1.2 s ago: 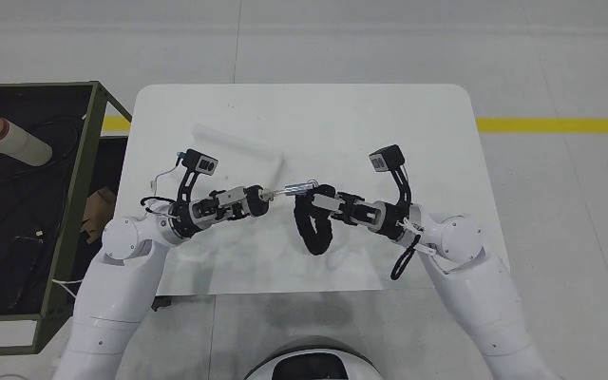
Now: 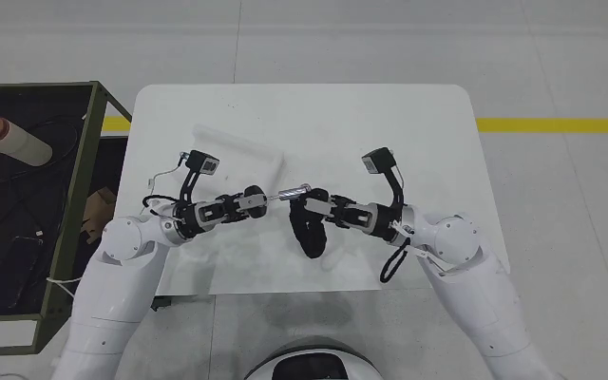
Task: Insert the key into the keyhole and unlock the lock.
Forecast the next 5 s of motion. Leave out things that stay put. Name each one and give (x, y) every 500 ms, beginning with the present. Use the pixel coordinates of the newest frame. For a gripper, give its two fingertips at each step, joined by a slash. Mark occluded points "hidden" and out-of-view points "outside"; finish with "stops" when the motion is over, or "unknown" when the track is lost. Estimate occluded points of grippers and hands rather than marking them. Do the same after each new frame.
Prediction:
silver key: (269, 198) (270, 203) (275, 211) (279, 213) (282, 215) (281, 212) (280, 195) (276, 192) (270, 188) (268, 190) (268, 194)
black chain lock with silver cylinder: (306, 218) (306, 220) (308, 217) (309, 216) (313, 213) (313, 211) (317, 201) (311, 199) (307, 200) (306, 202) (305, 205)
robot's left gripper: (267, 197)/(266, 197) (270, 200)/(270, 200) (278, 209)/(278, 210) (282, 209)/(282, 210) (278, 206)/(278, 207) (260, 187)/(259, 191) (263, 184)/(245, 210) (278, 197)/(256, 215) (267, 195)/(267, 196) (269, 195)/(269, 195) (270, 199)/(270, 200)
robot's right gripper: (304, 203)/(304, 203) (303, 204)/(303, 204) (307, 198)/(307, 198) (307, 196)/(307, 196) (313, 192)/(312, 192) (316, 187)/(316, 187) (322, 175)/(322, 175) (311, 175)/(311, 175) (311, 175)/(311, 175) (306, 182)/(306, 182) (309, 181)/(309, 181)

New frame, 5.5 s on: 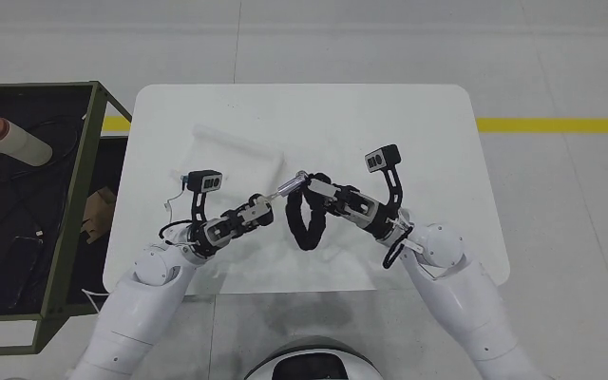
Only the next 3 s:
robot's left gripper: (269, 204)/(269, 204) (268, 208)/(268, 208) (269, 207)/(269, 208) (269, 195)/(230, 203) (268, 194)/(245, 201) (259, 196)/(259, 196) (269, 204)/(269, 205)

